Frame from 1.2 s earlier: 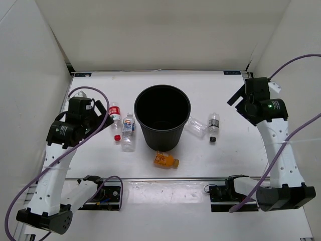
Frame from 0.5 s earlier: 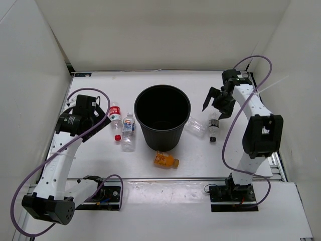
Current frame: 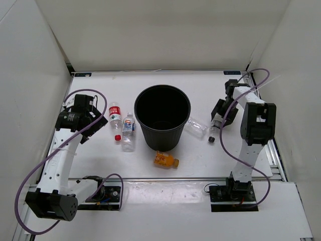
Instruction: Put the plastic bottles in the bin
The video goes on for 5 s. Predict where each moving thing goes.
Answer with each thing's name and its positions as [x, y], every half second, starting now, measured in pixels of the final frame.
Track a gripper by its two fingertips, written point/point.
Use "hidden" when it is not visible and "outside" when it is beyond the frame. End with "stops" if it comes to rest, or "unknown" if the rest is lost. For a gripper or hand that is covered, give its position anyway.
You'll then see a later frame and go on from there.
black-label bottle: [216, 127] [206, 102] [177, 109] [161, 126] [161, 126] [161, 126] hidden hidden hidden hidden hidden
red-label bottle: [115, 121] [115, 121] [115, 121] [114, 119] [111, 85] [142, 86] [165, 115] [159, 121] [160, 125] stops
clear unlabelled bottle: [194, 126] [194, 126] [194, 126] [194, 126] [194, 126] [194, 126] [194, 126] [192, 128] [195, 134] [197, 112] [186, 80]
robot's left gripper: [88, 137]/[103, 125] [94, 140]/[108, 127] [102, 133]/[115, 122] [108, 133]/[121, 125] [107, 103]/[116, 96] [153, 93]/[165, 93] [133, 82]/[154, 82] [101, 112]/[120, 105] [101, 121]/[119, 115] [104, 130]/[121, 122] [108, 141]/[123, 133]
robot's right gripper: [213, 121]/[223, 127] [222, 84]/[231, 92] [162, 90]/[179, 92] [181, 89]/[197, 90] [179, 96]/[197, 97] [195, 86]/[211, 94] [190, 101]/[206, 105] [182, 114]/[196, 117] [182, 128]/[196, 130] [201, 121]/[210, 125] [172, 75]/[184, 74]

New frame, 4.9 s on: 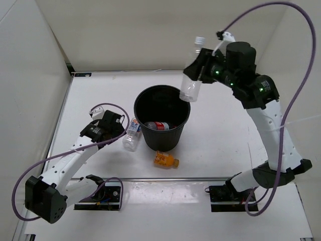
red-label bottle: [160, 125] [163, 120] [167, 118] [170, 117] [170, 117] [170, 117] [170, 117] [170, 117] [170, 117] hidden hidden
clear unlabelled bottle: [193, 71] [166, 108] [170, 106] [173, 105] [173, 105] [173, 104] [173, 104] [173, 104] [173, 104] hidden [173, 104]
blue-label bottle: [132, 133] [138, 127] [137, 126] [141, 111] [154, 72] [176, 106] [178, 109] stops
orange bottle: [166, 160] [166, 160] [166, 160] [166, 160] [166, 160] [166, 160] [166, 160] [165, 161] [161, 154] [152, 124] [159, 103]
black bin: [162, 116] [169, 114] [173, 112] [176, 111] stops
robot's left gripper: [105, 141]/[121, 132] [119, 133]/[135, 128] [130, 131]/[144, 128] [122, 128]/[135, 125] [140, 77]/[153, 77] [145, 84]/[164, 89] [98, 102]/[117, 97] [91, 128]/[110, 123] [88, 136]/[107, 130] [87, 137]/[106, 130] [90, 134]/[109, 128]
robot's right gripper: [184, 71]/[194, 72] [156, 105]/[174, 99] [166, 105]/[184, 99] [174, 103]/[192, 99] [190, 102]/[207, 102] [190, 110]/[205, 107] [174, 163]/[181, 146] [160, 170]/[165, 152] [159, 169]/[163, 158] [154, 97]/[165, 87] [165, 94]/[183, 87]

